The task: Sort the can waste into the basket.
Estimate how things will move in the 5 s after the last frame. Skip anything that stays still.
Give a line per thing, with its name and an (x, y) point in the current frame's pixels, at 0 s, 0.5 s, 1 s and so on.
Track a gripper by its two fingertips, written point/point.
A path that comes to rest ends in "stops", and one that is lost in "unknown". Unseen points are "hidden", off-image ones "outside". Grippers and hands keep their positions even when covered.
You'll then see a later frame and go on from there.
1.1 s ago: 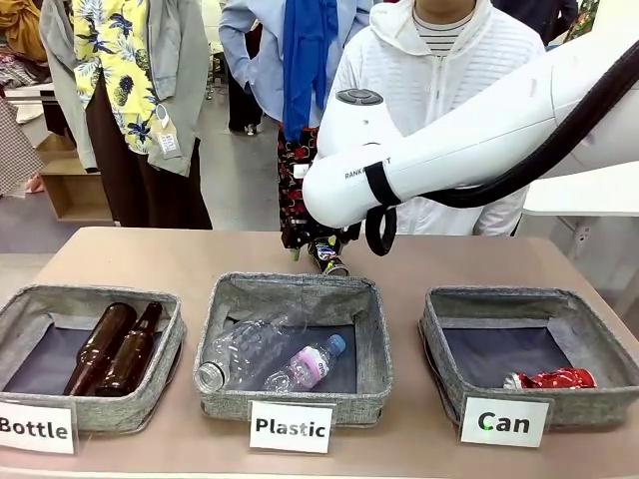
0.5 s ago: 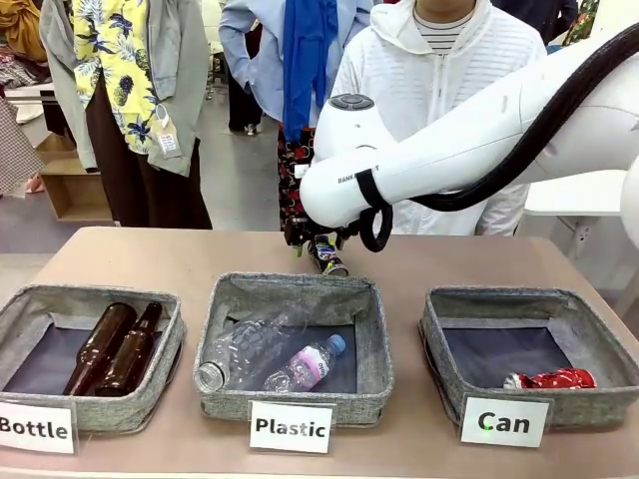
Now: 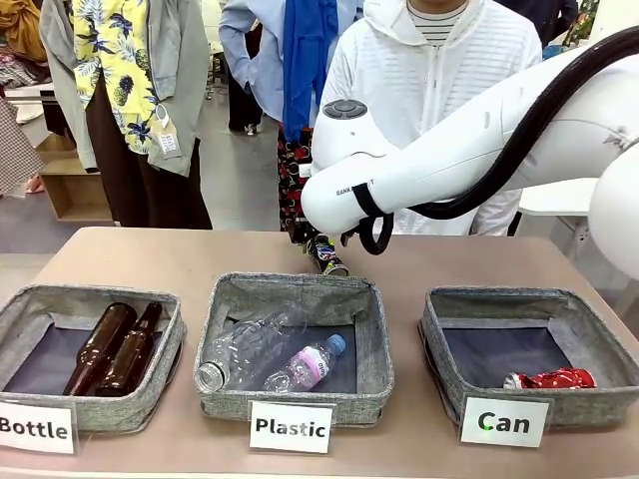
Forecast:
black drink can: (326, 256) (326, 256) (328, 257) (331, 258) (351, 243) (403, 236) (544, 274) (580, 303) (515, 327) (479, 339) (473, 341)
robot's right gripper: (344, 244)/(306, 249) (345, 251)/(308, 256) (333, 260)/(326, 261) (338, 263)/(324, 265) (336, 247)/(321, 251) (385, 241)/(370, 248) (537, 288)/(532, 297) (569, 312)/(577, 324) (552, 295)/(564, 315) (544, 285)/(562, 315) (522, 291)/(540, 293)

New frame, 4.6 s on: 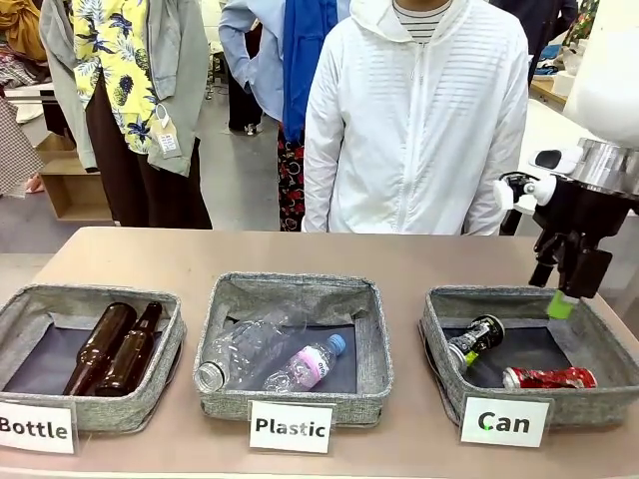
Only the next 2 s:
robot's right gripper: (539, 286)/(556, 315) (528, 287)/(553, 277) (543, 228)/(583, 172) (533, 218)/(570, 160) (538, 219)/(575, 161)

